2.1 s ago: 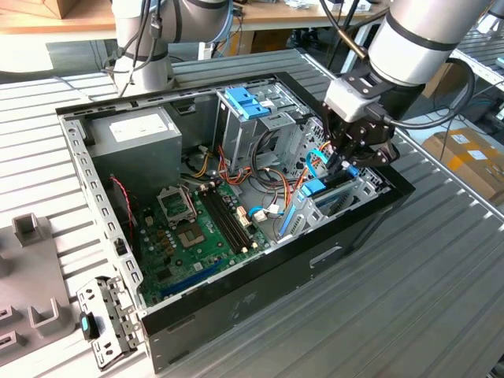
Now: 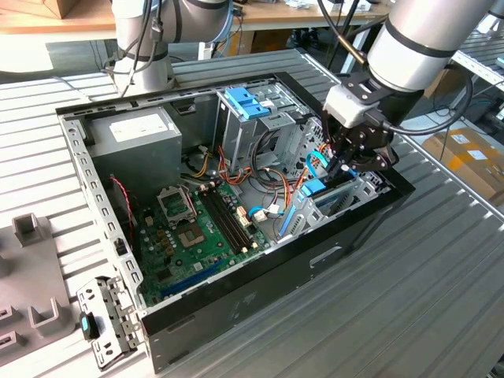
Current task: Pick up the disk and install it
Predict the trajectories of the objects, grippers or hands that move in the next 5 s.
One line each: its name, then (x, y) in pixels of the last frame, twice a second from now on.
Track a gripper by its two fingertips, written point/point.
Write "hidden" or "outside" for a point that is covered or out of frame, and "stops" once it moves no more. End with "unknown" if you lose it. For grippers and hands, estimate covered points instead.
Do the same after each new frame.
gripper: (333, 169)/(336, 172) (333, 169)/(335, 172) (332, 170)/(335, 173) (332, 172)/(334, 174) (332, 172)/(334, 174) (330, 170)/(336, 176) (329, 169)/(337, 178) (332, 163)/(340, 172) (333, 158)/(342, 167) (336, 151)/(345, 160) (337, 148)/(346, 157)

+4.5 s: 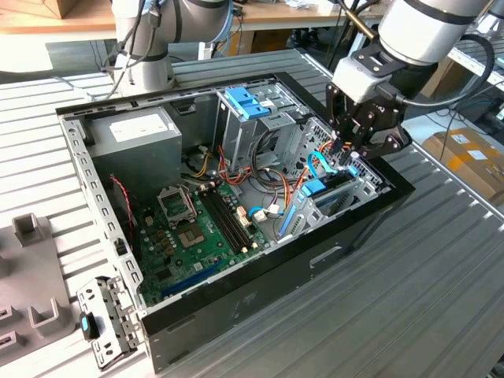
gripper: (336, 151)/(345, 160) (337, 148)/(346, 157) (337, 148)/(346, 157) (339, 147)/(349, 156) (340, 147)/(349, 156) (341, 148)/(350, 158) (341, 149)/(349, 158) (341, 148)/(350, 157) (342, 147)/(351, 156) (343, 146)/(352, 155) (348, 144)/(357, 152)

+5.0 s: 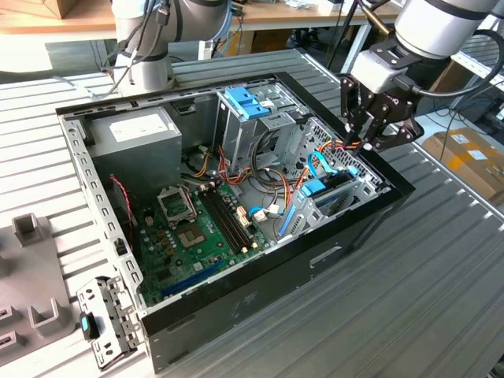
gripper: (348, 144)/(357, 152) (354, 141)/(363, 149) (361, 138)/(370, 146) (362, 137)/(371, 145) stops

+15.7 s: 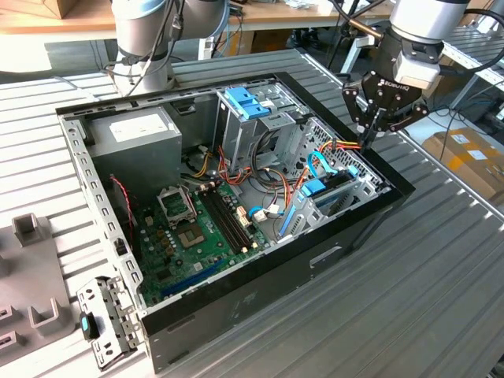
multicoloured SATA power cable: (329, 144) (330, 143) (328, 143) (323, 145) (317, 145) (313, 144) stops
gripper: (362, 142)/(366, 143) (362, 141)/(366, 142) (365, 139)/(368, 140) (363, 139)/(367, 140) (350, 144)/(354, 145) (343, 141)/(347, 142) (342, 142)/(346, 144) (342, 144)/(345, 146) (341, 145)/(345, 147) stops

